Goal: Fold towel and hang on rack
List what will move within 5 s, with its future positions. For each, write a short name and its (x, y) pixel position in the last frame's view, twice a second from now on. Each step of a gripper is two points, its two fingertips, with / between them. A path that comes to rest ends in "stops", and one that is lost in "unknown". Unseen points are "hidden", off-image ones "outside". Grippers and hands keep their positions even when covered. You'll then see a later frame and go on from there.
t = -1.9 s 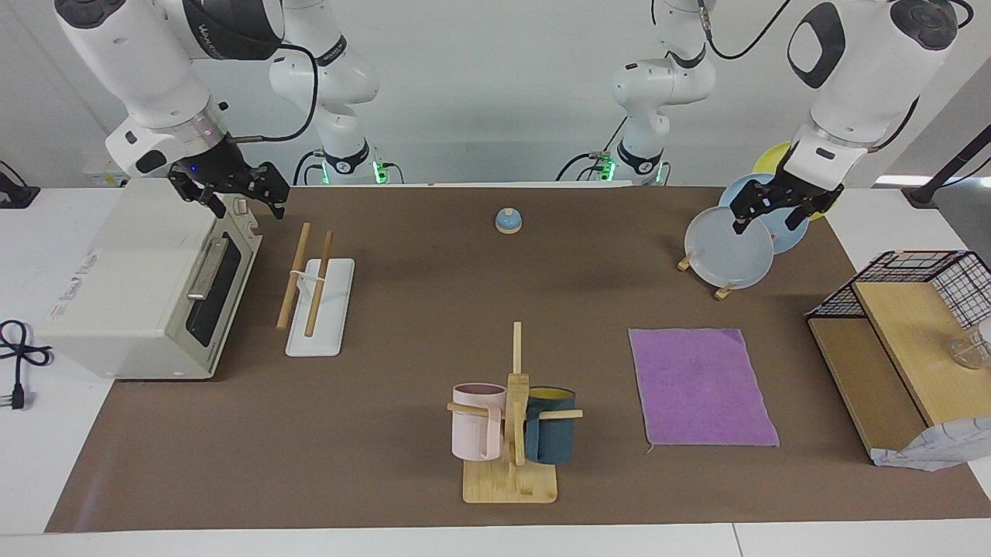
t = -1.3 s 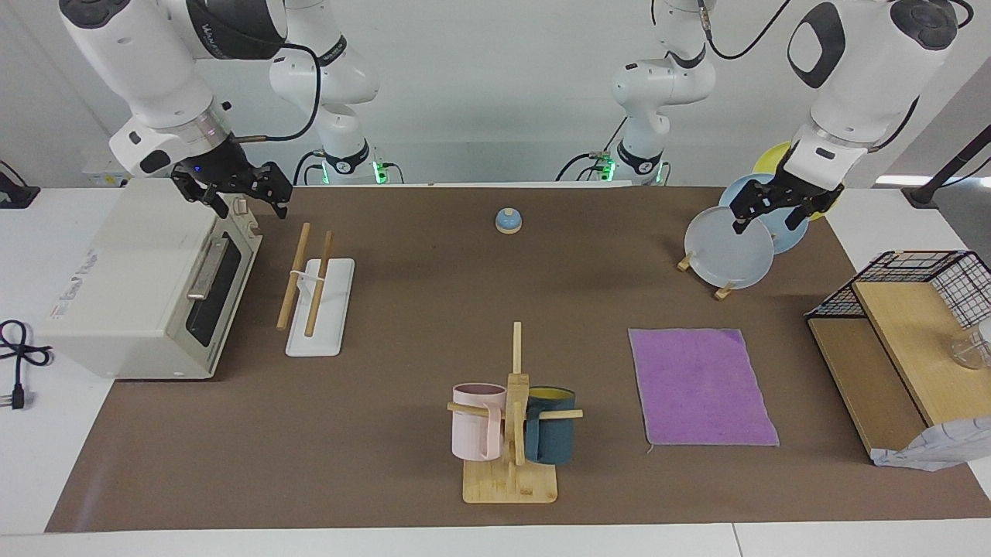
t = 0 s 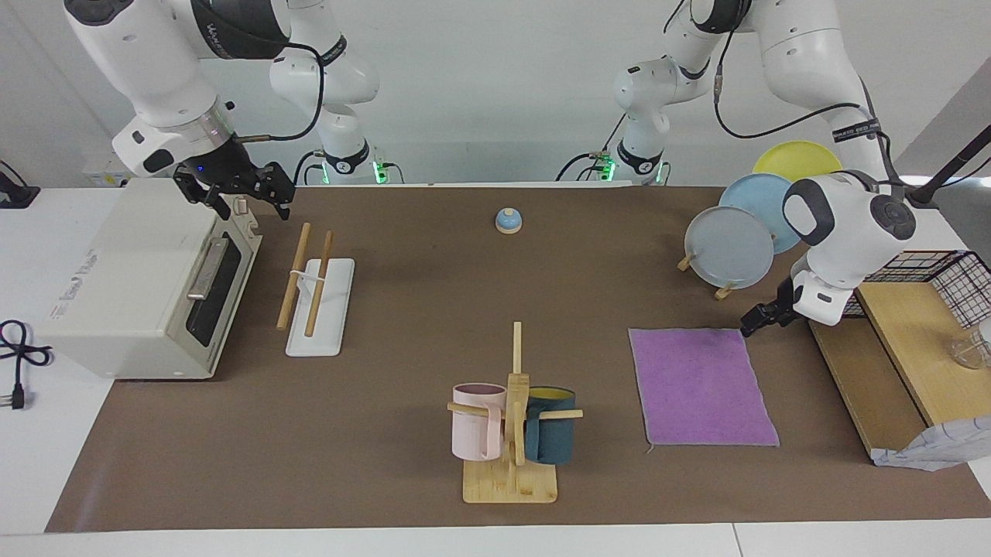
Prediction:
purple and grey towel: (701, 387) (701, 387) (701, 387) (700, 386) (700, 384) (681, 386) (661, 381) stops
robot's left gripper: (749, 333)/(783, 323) (740, 347)/(763, 339) (736, 348)/(752, 342) (741, 344)/(742, 344) (741, 342)/(742, 341) (692, 332)/(693, 332) (626, 340)/(628, 339) (639, 334)/(670, 328) (664, 337)/(699, 332) (655, 347)/(684, 343) (660, 349)/(674, 347)
robot's right gripper: (229, 215)/(283, 215) (229, 215)/(284, 215) (230, 215)/(285, 215) (230, 215)/(285, 215) (230, 215)/(285, 215) (230, 215)/(285, 215) (230, 215)/(285, 215) (231, 215)/(286, 215) (240, 216)/(294, 214) (297, 216)/(344, 211) (383, 200)/(408, 212)

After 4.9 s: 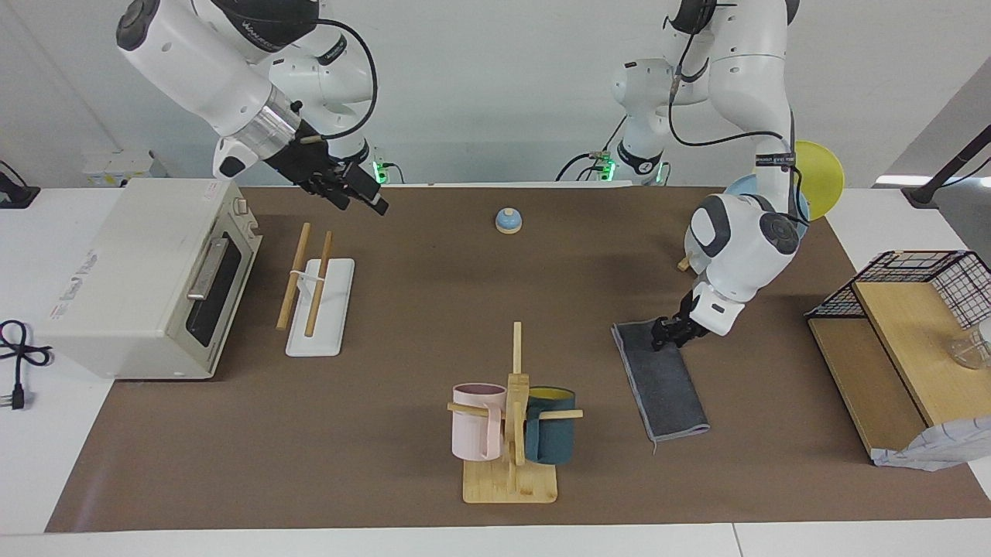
purple and grey towel: (661, 381) (663, 377) (674, 361) (653, 316) (615, 278) (594, 265) (595, 265) (594, 267) (593, 268) (546, 286) (477, 299)
robot's left gripper: (658, 349)/(677, 346) (666, 349)/(667, 348) (678, 330)/(678, 330) (656, 285)/(656, 285) (622, 255)/(621, 255) (610, 247)/(610, 246) (611, 247)/(610, 246) (611, 247)/(610, 246) (611, 247)/(611, 246) (617, 257)/(613, 236) (686, 266)/(700, 244)
robot's right gripper: (363, 204)/(394, 211) (438, 194)/(450, 216) (490, 204)/(497, 228) (538, 213)/(539, 239) (580, 212)/(572, 241) (588, 225)/(580, 255) (597, 246)/(593, 276) (602, 261)/(602, 271) (601, 267)/(601, 268) (575, 274)/(576, 275) (472, 279)/(472, 279)

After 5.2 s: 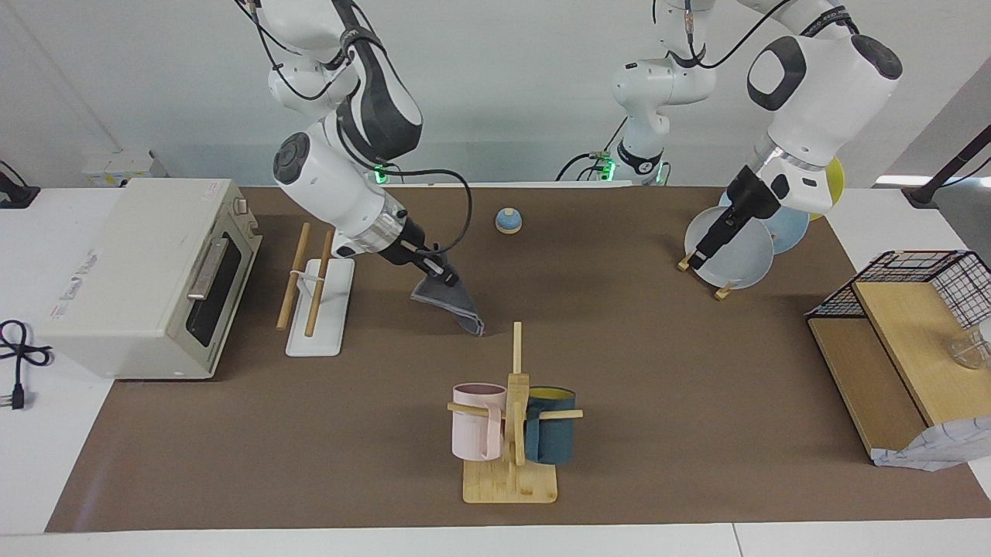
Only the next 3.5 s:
purple and grey towel: (448, 299) (360, 289) (305, 280) (297, 282) (310, 287) stops
robot's left gripper: (711, 262)/(739, 246) (724, 236)/(771, 232) (728, 233)/(777, 229) stops
robot's right gripper: (420, 285)/(420, 285) (313, 264)/(313, 265) (272, 264)/(273, 264) (262, 266)/(269, 266) (232, 261)/(275, 264) (202, 216)/(254, 219) (210, 210)/(264, 211) (201, 208)/(255, 211)

